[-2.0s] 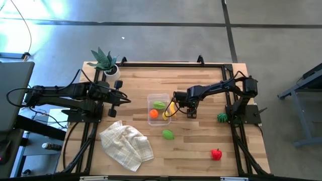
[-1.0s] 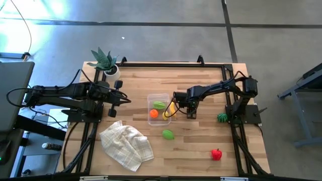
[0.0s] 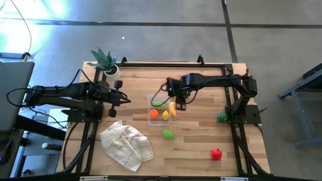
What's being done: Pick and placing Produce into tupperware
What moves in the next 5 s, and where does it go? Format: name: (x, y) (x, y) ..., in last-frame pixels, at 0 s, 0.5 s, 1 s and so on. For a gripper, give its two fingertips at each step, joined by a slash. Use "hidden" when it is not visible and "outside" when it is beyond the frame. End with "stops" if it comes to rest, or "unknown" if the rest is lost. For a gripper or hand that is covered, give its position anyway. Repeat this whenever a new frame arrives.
robot's right gripper: (177, 101)/(178, 97) (162, 102)/(162, 98) (161, 104)/(162, 100) (162, 105)/(163, 101) (162, 105)/(163, 101) (161, 106)/(162, 100) (161, 102)/(162, 96) (175, 98)/(177, 92) (180, 99)/(183, 93) (199, 103)/(204, 98) (216, 111)/(223, 108)

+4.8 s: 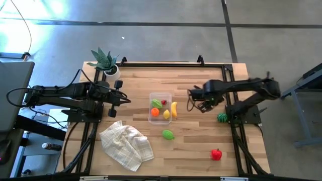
robot's right gripper: (211, 107)/(217, 103) (222, 114)/(228, 112) (219, 116)/(227, 113) (217, 117)/(226, 115) (218, 121)/(225, 117) (213, 124)/(222, 123) (217, 119)/(226, 121) (218, 120)/(226, 123) (218, 119)/(226, 122) (211, 114)/(219, 118) (211, 109)/(218, 114)

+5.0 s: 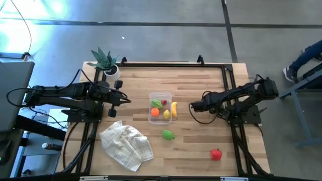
robot's right gripper: (211, 109)/(218, 114) (215, 108)/(223, 113) (217, 107)/(224, 112) (206, 100)/(213, 105) (201, 98)/(209, 101) (199, 92)/(206, 96) (196, 93)/(203, 96) (199, 81)/(206, 84) (205, 74)/(212, 78) (206, 74)/(212, 79) (207, 75)/(215, 80)

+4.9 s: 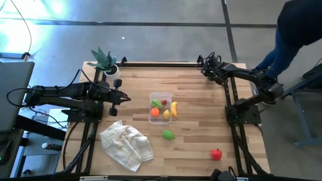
robot's right gripper: (207, 76)/(214, 80) (210, 74)/(217, 79) (209, 78)/(216, 83) (210, 78)/(216, 83) (212, 77)/(219, 83) (213, 77)/(219, 83) (213, 77)/(219, 83) (213, 78)/(219, 83) (211, 78)/(217, 83) (204, 81)/(211, 85) (188, 77)/(196, 77)

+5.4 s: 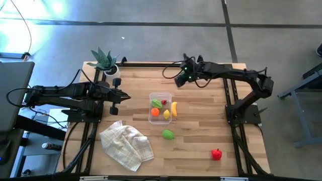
robot's right gripper: (177, 81)/(184, 77) (163, 97)/(166, 90) (159, 111)/(161, 103) (163, 113)/(164, 105) (163, 113)/(164, 105) (161, 114)/(163, 106) stops

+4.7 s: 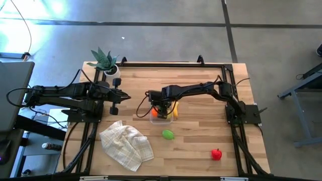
robot's right gripper: (161, 112)/(162, 103) (163, 113)/(164, 104) (160, 111)/(162, 103) (159, 111)/(162, 103) (159, 110)/(161, 101) (157, 112)/(160, 103) (158, 113)/(161, 102) (158, 110)/(163, 99) (164, 103)/(173, 93) (167, 99)/(177, 89) (186, 109)/(200, 105)

